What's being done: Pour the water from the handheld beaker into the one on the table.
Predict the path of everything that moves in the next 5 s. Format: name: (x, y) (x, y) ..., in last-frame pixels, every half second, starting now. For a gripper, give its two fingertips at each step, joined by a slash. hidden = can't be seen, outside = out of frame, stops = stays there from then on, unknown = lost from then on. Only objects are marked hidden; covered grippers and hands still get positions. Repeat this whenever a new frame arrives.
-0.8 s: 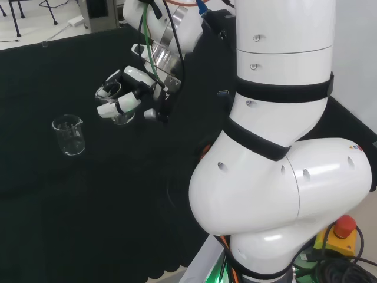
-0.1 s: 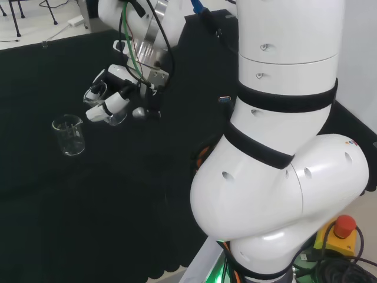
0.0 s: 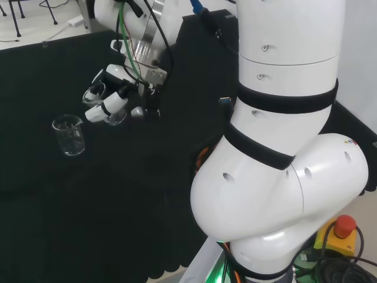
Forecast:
clear glass beaker: (105, 104) (100, 101) (95, 97) (94, 97) (94, 100) (92, 102) (90, 104) (88, 105) (86, 105) stops
robot gripper: (88, 116)/(88, 96) (84, 116)/(84, 97) (80, 110)/(77, 93) (80, 113)/(77, 95) (81, 117)/(77, 99) (82, 121)/(77, 102) (82, 124)/(77, 104) (81, 126)/(76, 106) stops

